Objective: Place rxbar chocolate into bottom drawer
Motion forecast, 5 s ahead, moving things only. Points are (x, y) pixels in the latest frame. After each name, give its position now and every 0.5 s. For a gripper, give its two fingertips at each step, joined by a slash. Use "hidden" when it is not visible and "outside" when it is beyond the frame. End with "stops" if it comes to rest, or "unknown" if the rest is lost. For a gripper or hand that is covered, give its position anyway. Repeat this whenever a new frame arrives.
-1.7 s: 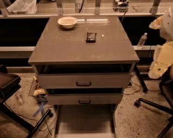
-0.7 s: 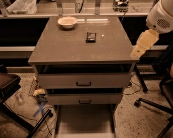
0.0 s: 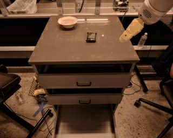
robot gripper with yellow fingers: (121, 40)/(146, 16) (119, 35)/(144, 15) (109, 33)/(136, 18) (97, 31)/(125, 22) (84, 30)/(114, 26) (85, 32)/(115, 29) (85, 33)/(115, 32) (82, 35)/(111, 33) (78, 38)/(105, 36) (80, 39)/(106, 36) (86, 38)/(103, 36)

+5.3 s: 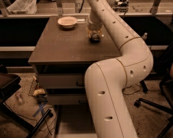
black rxbar chocolate bar: (95, 37) (99, 34) (102, 31) (109, 30) (122, 31) (127, 43) (133, 55) (134, 62) (136, 70) (130, 78) (121, 95)
robot gripper with yellow fingers: (90, 37)/(100, 36) (94, 34)/(104, 33) (97, 30)/(107, 30) (104, 28)/(114, 28) (116, 28)/(126, 30) (121, 40)/(131, 41) (127, 52)/(136, 53) (128, 61)/(137, 61) (129, 69)/(137, 68) (125, 77)/(132, 77) (117, 93)/(122, 94)

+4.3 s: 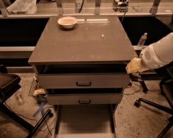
black rxbar chocolate bar: (134, 73) (124, 89) (115, 106) (108, 118) (105, 119) (100, 119) (94, 119) (88, 127) (83, 132) (79, 134) (79, 134)
robot gripper with yellow fingers: (128, 72)/(135, 71) (119, 88)/(125, 88) (111, 104)/(115, 105) (105, 114)/(108, 117) (102, 116)/(105, 118) (97, 116)/(100, 118) (92, 117)/(95, 119) (86, 124)/(89, 126) (81, 130)/(83, 131) (77, 132)/(80, 134) (76, 131)/(79, 134)

